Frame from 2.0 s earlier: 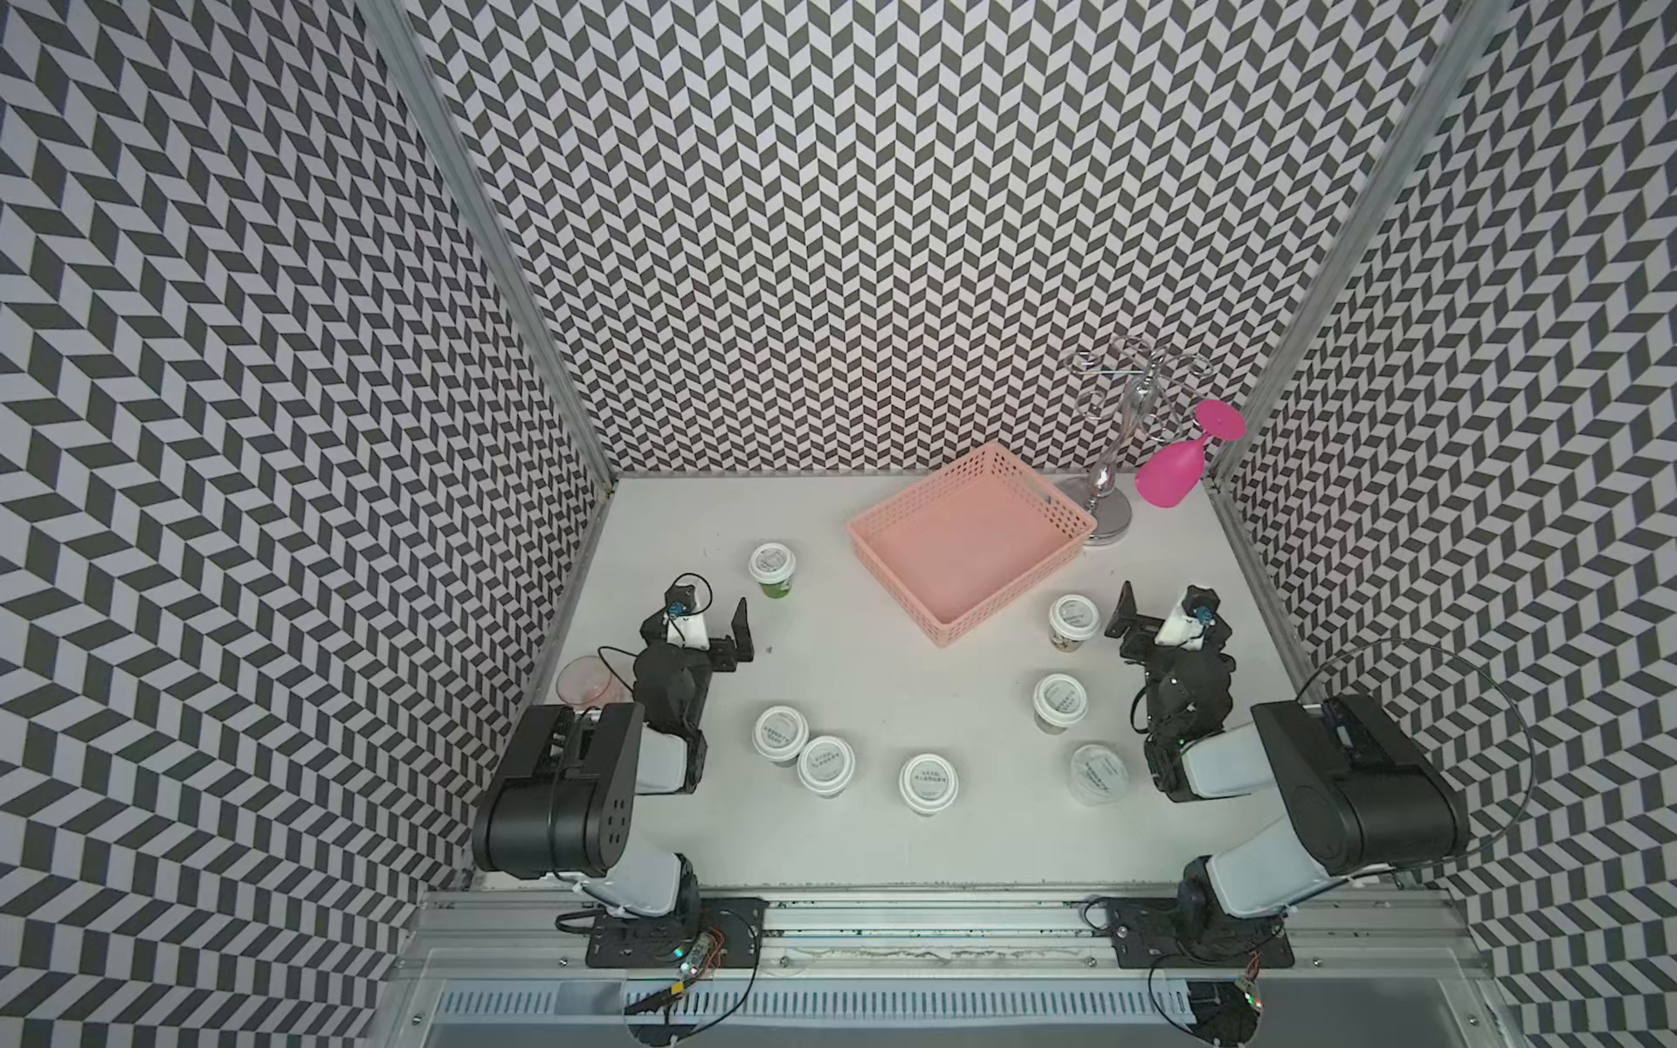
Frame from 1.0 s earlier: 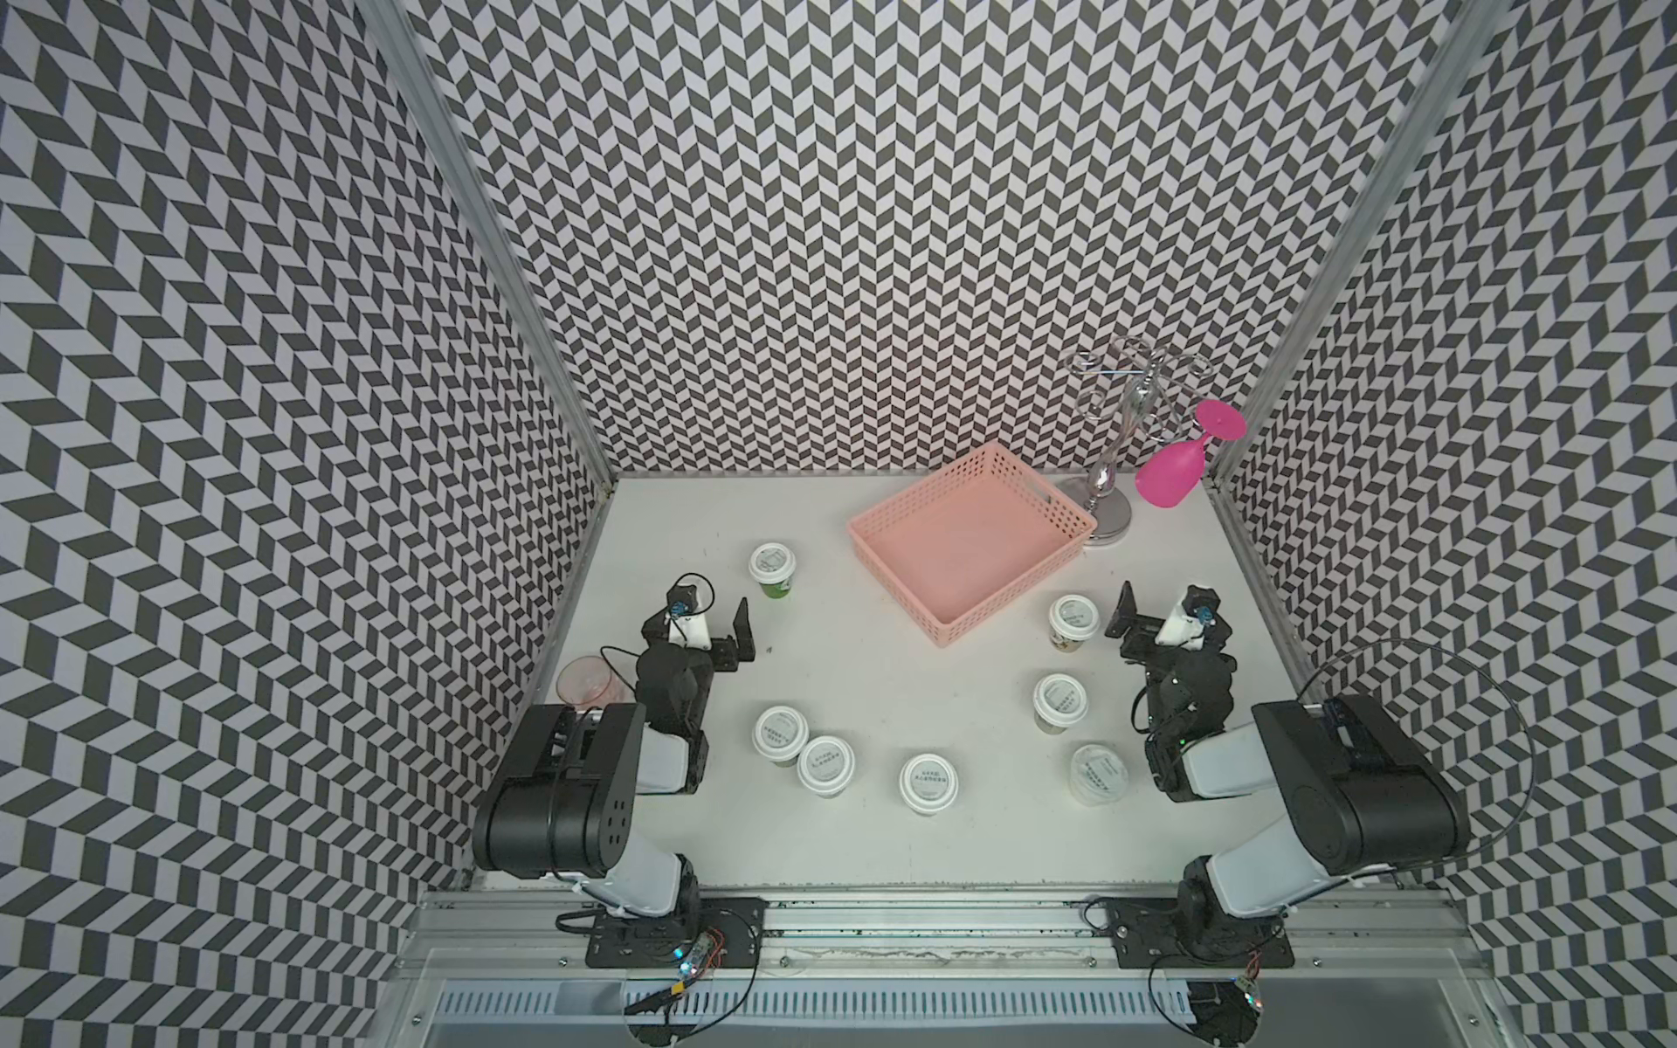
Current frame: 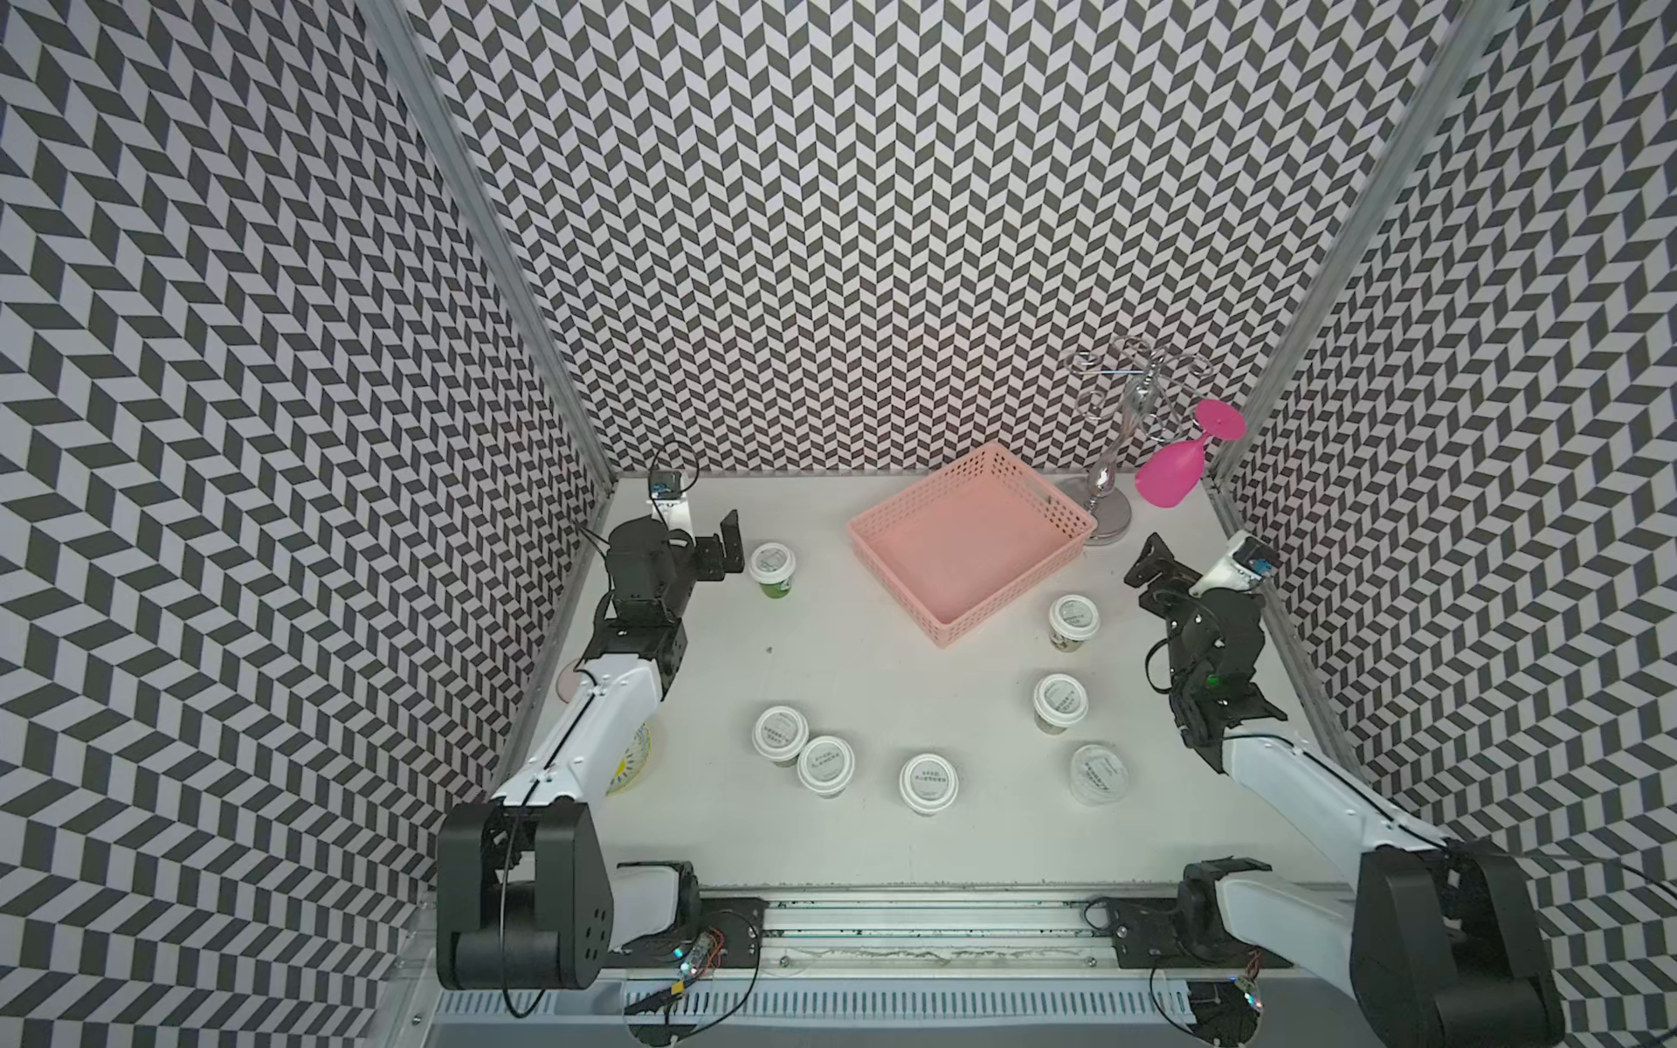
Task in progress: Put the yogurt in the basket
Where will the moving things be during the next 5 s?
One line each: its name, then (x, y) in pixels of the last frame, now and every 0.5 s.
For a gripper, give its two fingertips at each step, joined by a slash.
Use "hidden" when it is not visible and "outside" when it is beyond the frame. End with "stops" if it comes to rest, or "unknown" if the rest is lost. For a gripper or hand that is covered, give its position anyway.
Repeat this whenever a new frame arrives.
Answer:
pink plastic basket: (969, 542) (969, 542) (969, 542) (969, 542) (969, 542) (968, 542) (949, 553) (933, 577) (926, 600) stops
robot's left gripper: (666, 515)/(736, 516) (662, 552)/(730, 547) (662, 552)/(729, 548) (662, 555)/(729, 550) (662, 553)/(729, 547) (661, 550)/(728, 544) (662, 551)/(730, 545) (665, 549)/(733, 547) (673, 541)/(740, 546) (686, 544)/(751, 551) (695, 550)/(759, 557)
robot's right gripper: (1153, 536)/(1213, 568) (1155, 535)/(1205, 579) (1094, 510)/(1142, 549) (1034, 520)/(1080, 549) (985, 533)/(1025, 560) (992, 570)/(1021, 590) (1006, 579)/(1010, 582) (1005, 583)/(1009, 584) (997, 603)/(1002, 604) (989, 609)/(994, 609) (987, 595)/(1008, 598)

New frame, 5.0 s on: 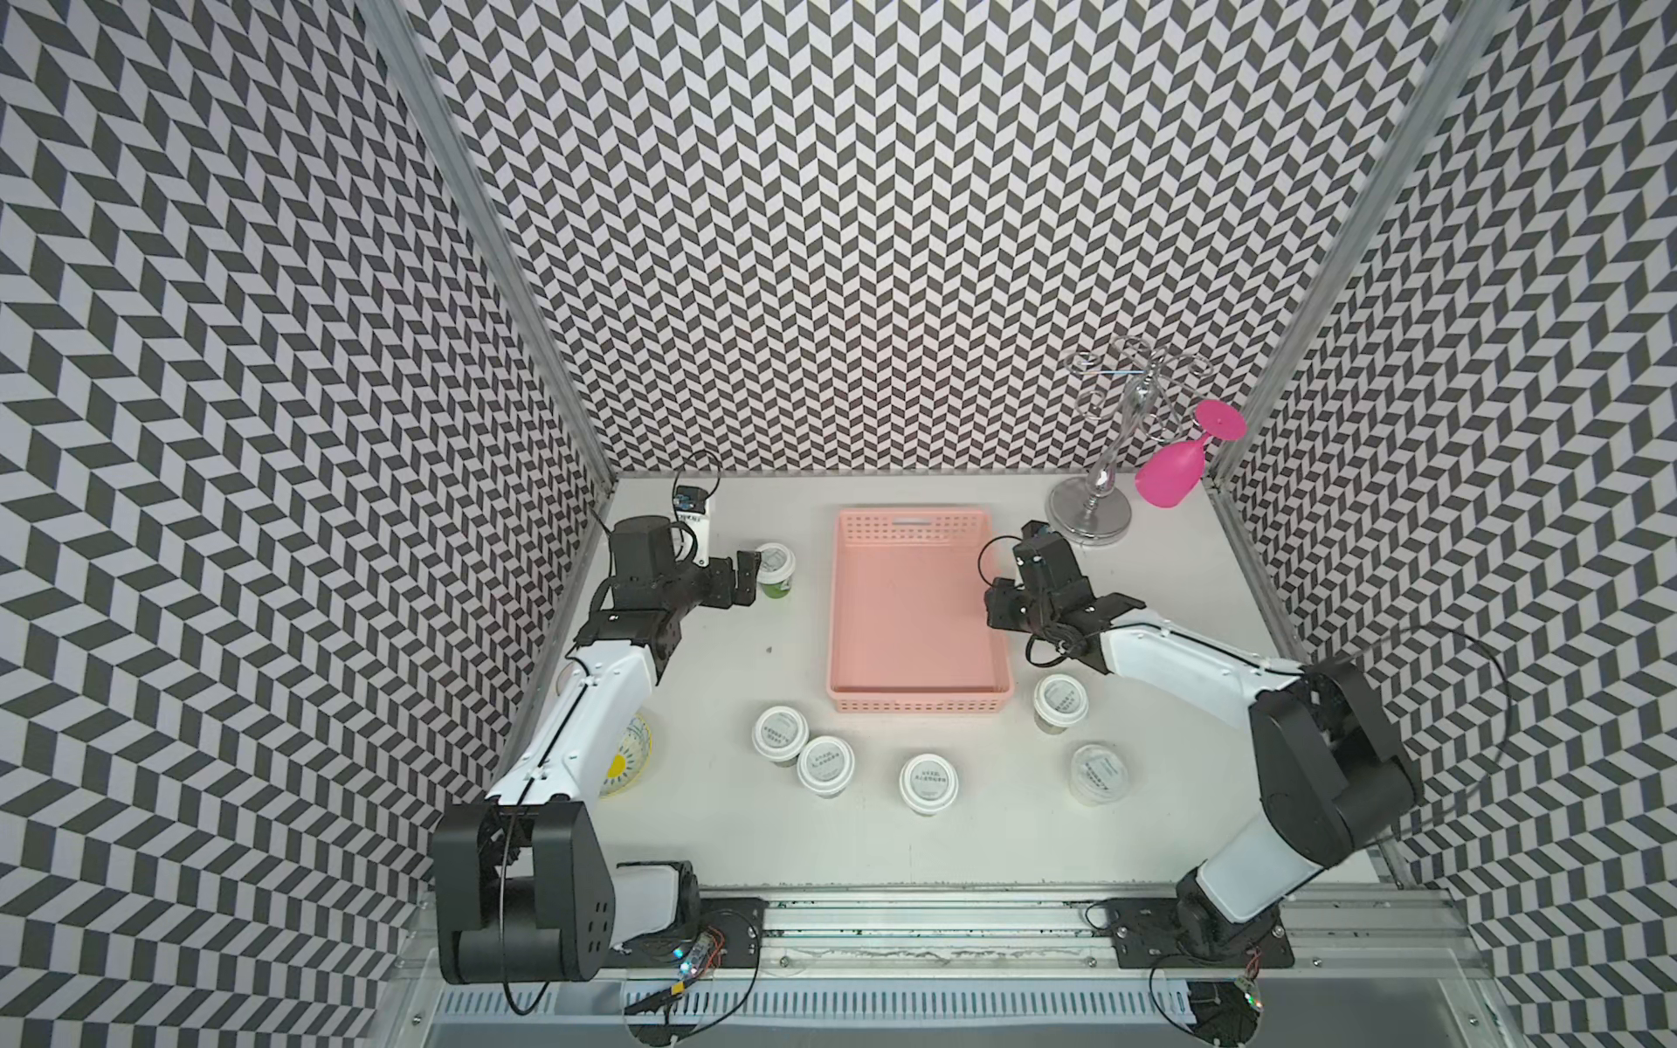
green yogurt cup with white lid: (773, 569) (773, 569) (773, 569) (773, 569) (773, 569) (773, 569) (773, 569) (773, 569) (773, 568) (773, 563) (786, 524)
robot's left gripper: (695, 550)/(759, 557) (706, 556)/(768, 563) (710, 558)/(772, 564) (724, 549)/(785, 554) (734, 555)/(792, 557) (744, 558)/(800, 561) (750, 565)/(800, 568) (752, 566)/(800, 569) (753, 566)/(800, 569) (751, 560)/(799, 563) (766, 512)/(815, 518)
robot's right gripper: (987, 595)/(1008, 598) (1029, 572)/(1079, 577) (1092, 568)/(1170, 572) (1107, 576)/(1187, 583) stops

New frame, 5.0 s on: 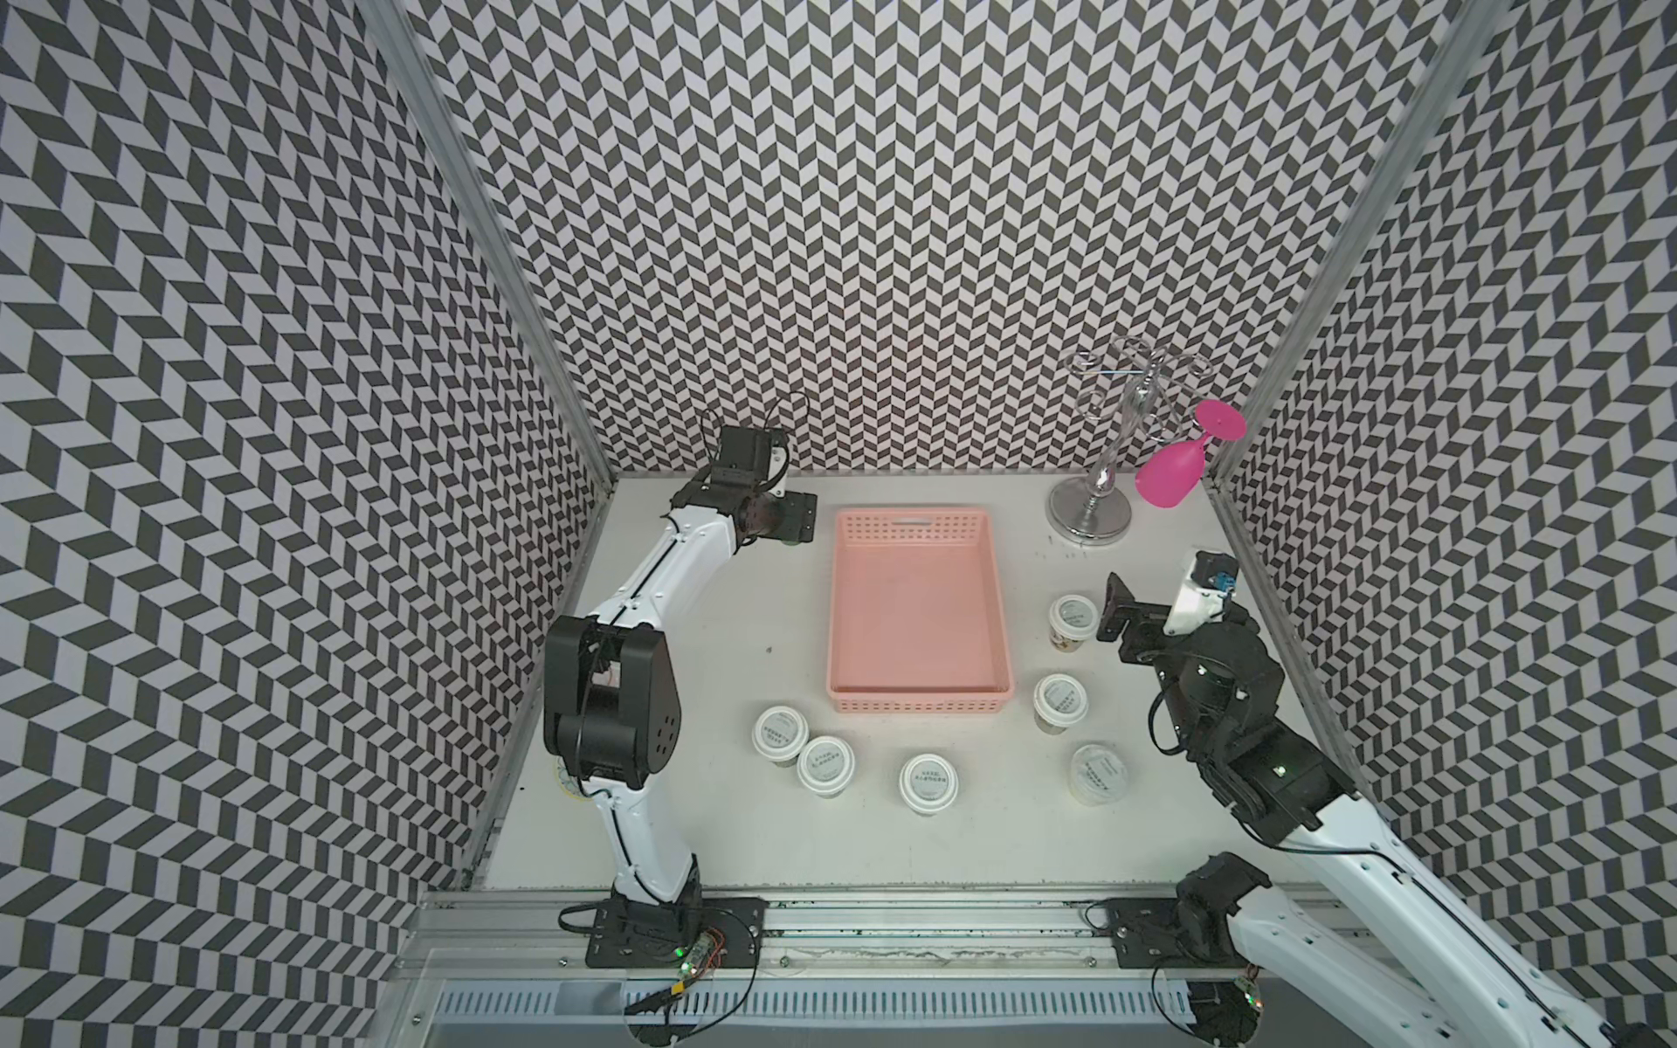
green yogurt cup with white lid: (786, 524) (849, 500) (864, 523) (873, 540) (873, 547) stops
robot's left gripper: (766, 512)/(815, 518) (824, 485)/(873, 497) (848, 515)/(894, 528) (855, 530)/(899, 543) (854, 537)/(898, 549) (852, 543)/(896, 556) (845, 543)/(889, 557) (844, 545)/(890, 560) (838, 525)/(891, 543) (822, 503)/(881, 522) (799, 515)/(862, 537)

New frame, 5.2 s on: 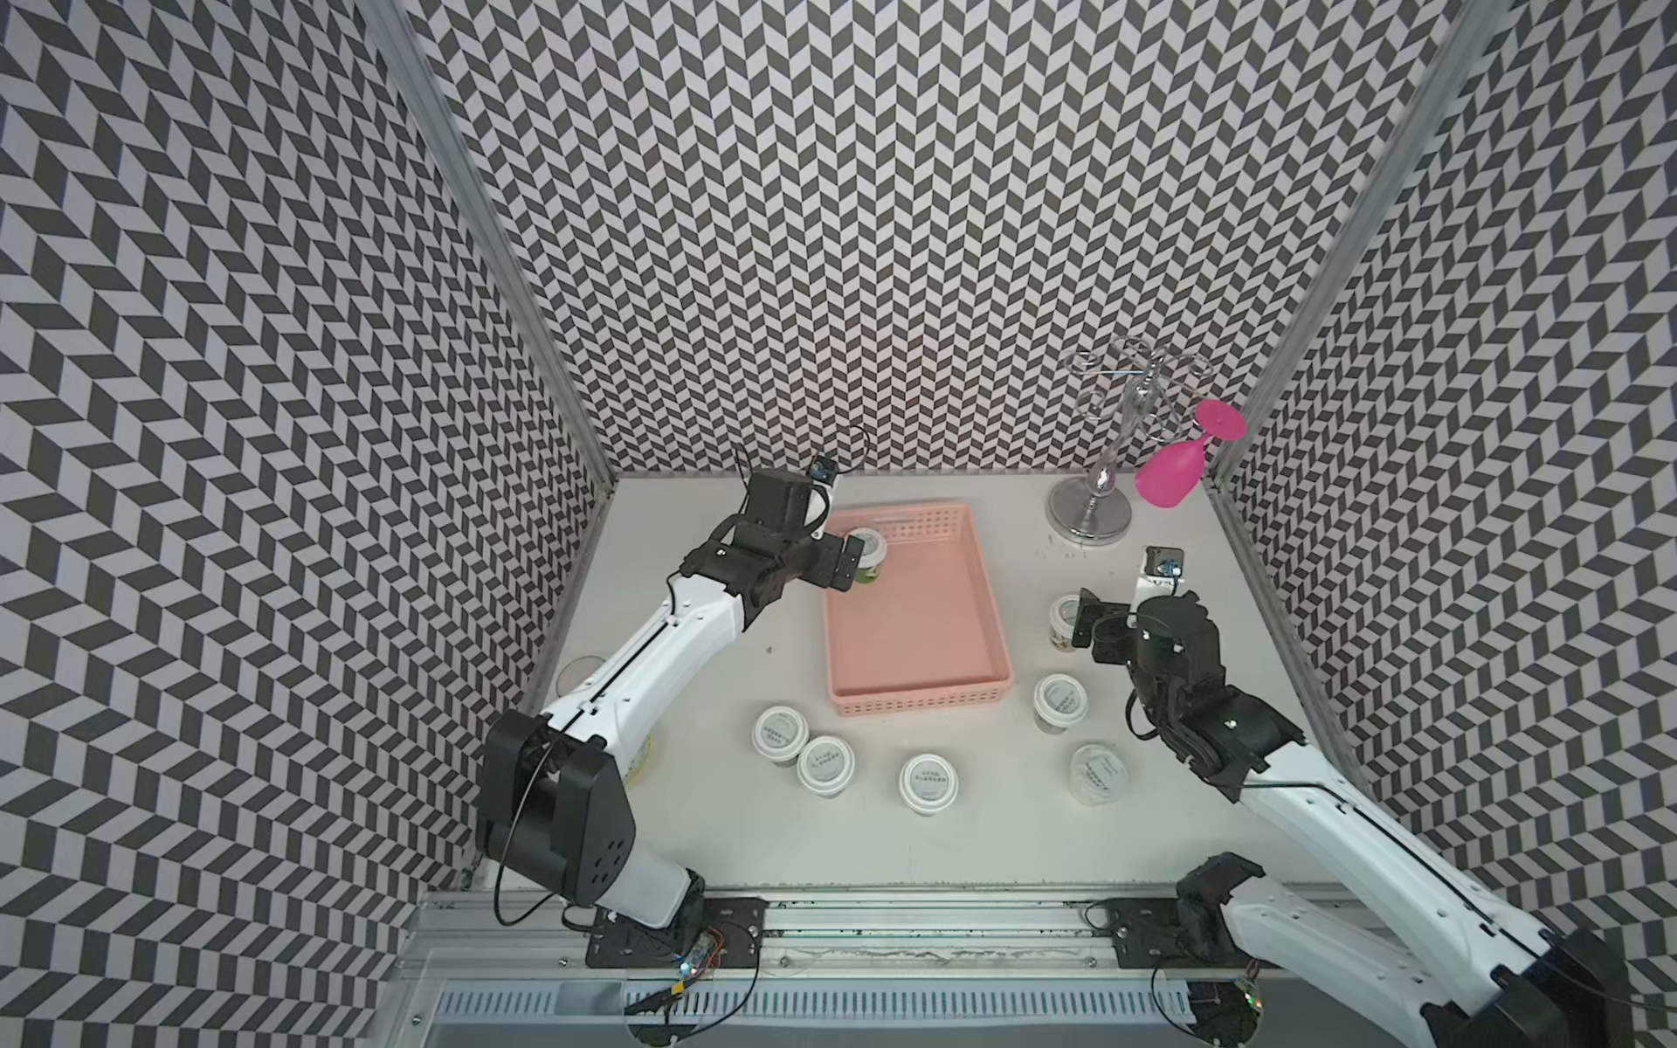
beige yogurt cup with white lid: (1072, 621) (1072, 621) (1072, 621) (1072, 621) (1072, 621) (1072, 621) (1072, 621) (1070, 619) (1057, 593) (1010, 559) (956, 527)
robot's left gripper: (793, 525)/(856, 549) (738, 534)/(803, 548) (712, 530)/(777, 536) stops
robot's right gripper: (1084, 591)/(1159, 597) (1070, 586)/(1143, 595) (1053, 588)/(1122, 597) (1055, 592)/(1121, 606) (1048, 601)/(1111, 614) (1045, 610)/(1105, 622) (1049, 611)/(1101, 621) (1051, 611)/(1099, 620) (1040, 583)/(1091, 592) (1006, 524)/(1057, 531) (934, 517)/(984, 517)

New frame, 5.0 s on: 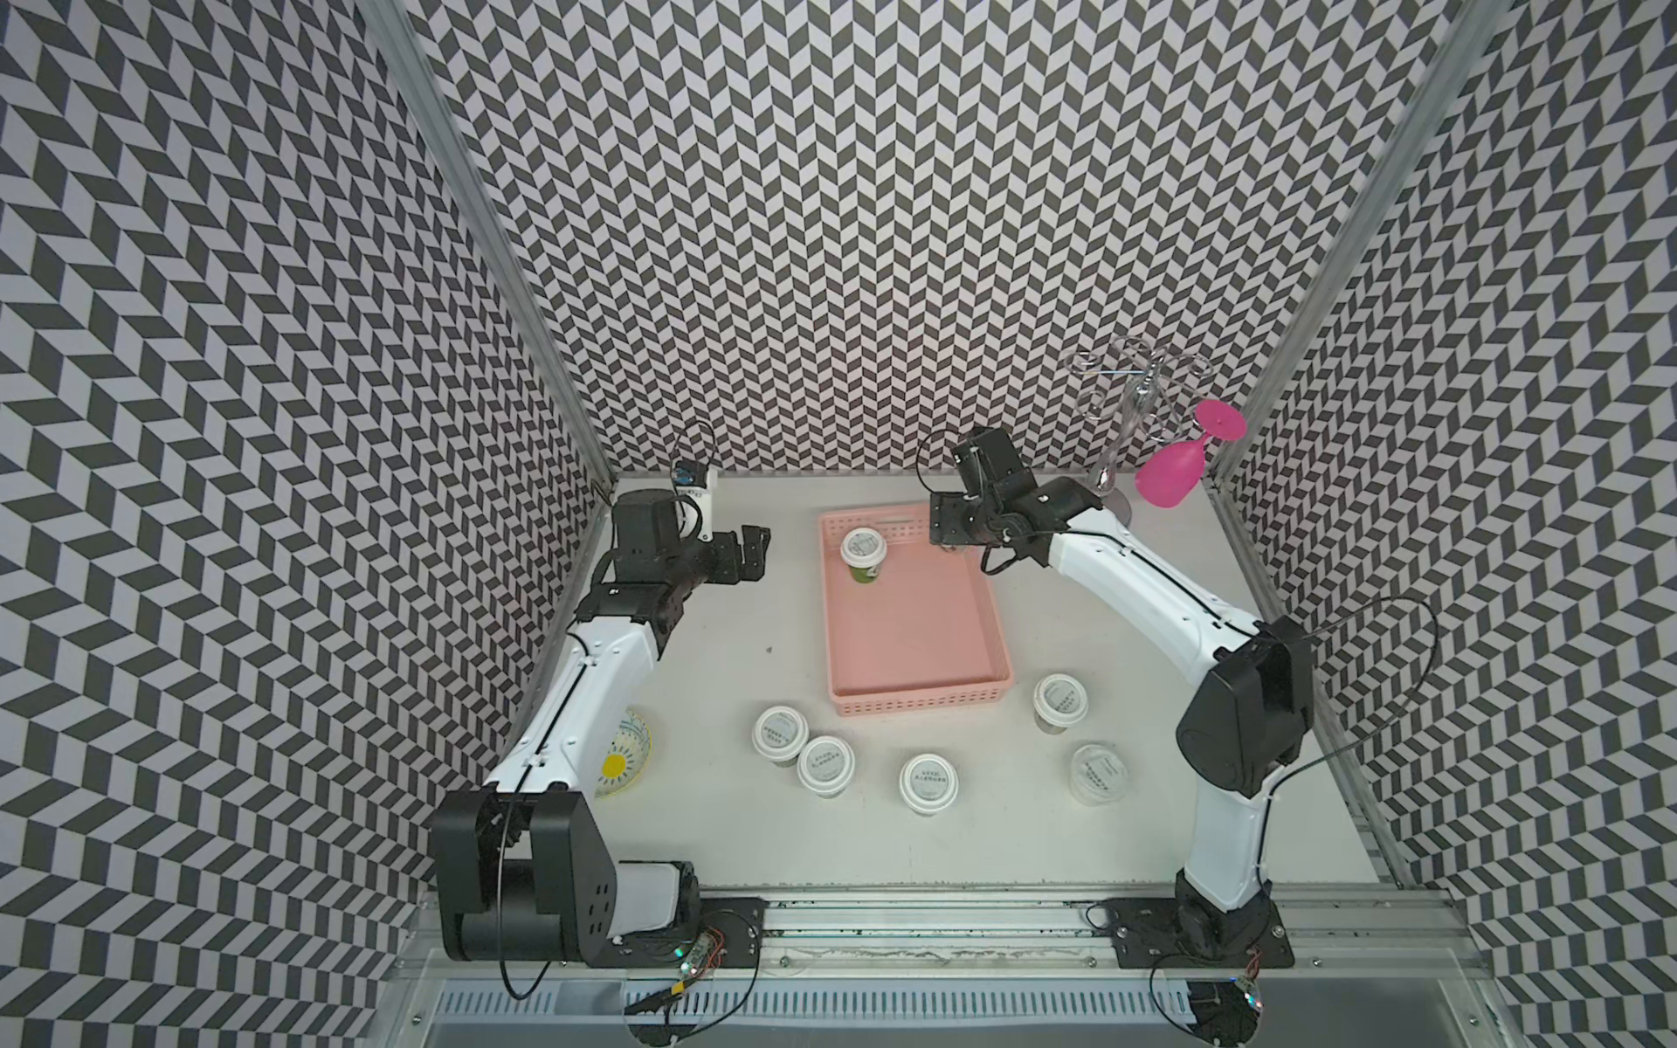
beige yogurt cup with white lid: (956, 527) (921, 540) (913, 547) stops
robot's left gripper: (704, 531)/(767, 533) (703, 531)/(766, 533) (703, 530)/(766, 533) (704, 531)/(767, 533) (704, 531)/(766, 533) (705, 536)/(767, 539) (706, 534)/(768, 542) (712, 532)/(774, 546) (717, 531)/(777, 549) (723, 537)/(783, 556) (766, 540)/(820, 576)
robot's right gripper: (934, 517)/(984, 517) (900, 534)/(947, 531) (892, 541)/(937, 538) (893, 547)/(940, 544) (893, 547)/(944, 543) (900, 519)/(957, 517) (922, 519)/(983, 517) (972, 530)/(1042, 529) (1037, 540)/(1114, 540) (1087, 553)/(1170, 553) (1105, 578)/(1189, 578)

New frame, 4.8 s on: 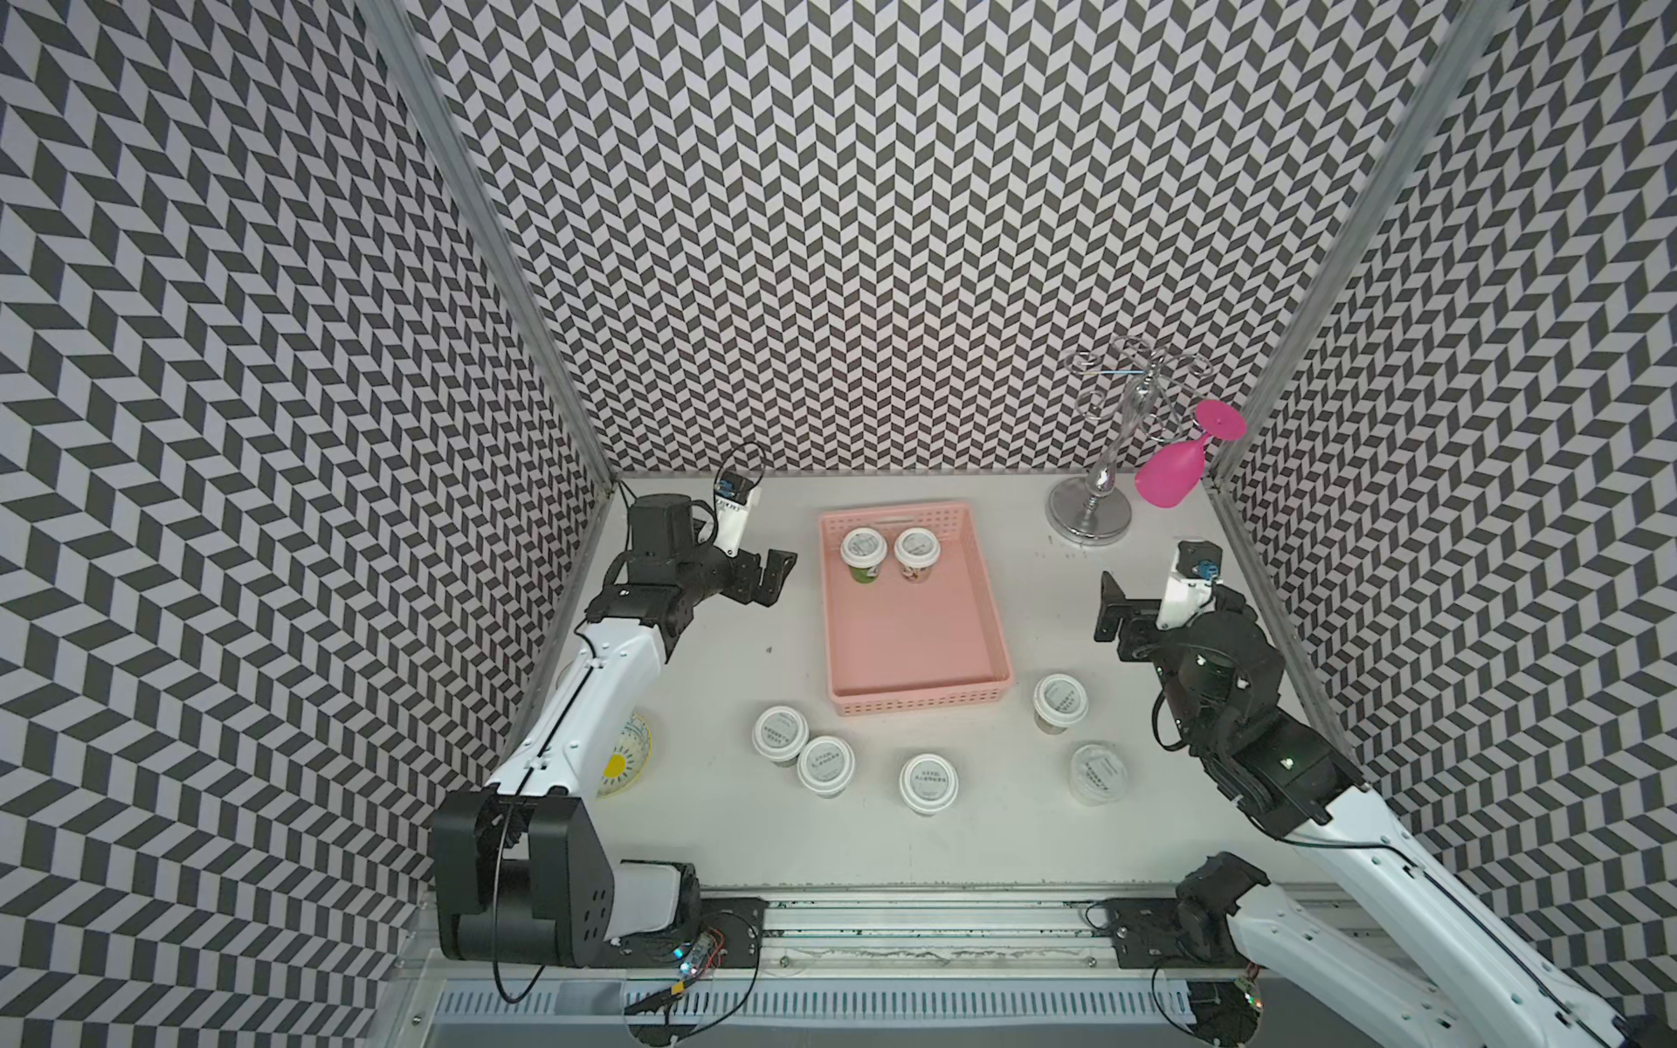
white-lidded yogurt cup: (781, 734) (781, 734) (781, 734) (781, 734) (781, 734) (781, 734) (781, 734) (781, 731) (803, 681) (825, 631) (846, 582)
robot's left gripper: (738, 534)/(796, 558) (784, 582)/(829, 628) (785, 630)/(815, 688) (785, 667)/(802, 732) (773, 693)/(787, 759) (772, 702)/(786, 768) (772, 711)/(784, 769) (772, 709)/(784, 760) (773, 689)/(783, 736) (787, 610)/(800, 657) (836, 564)/(848, 607)

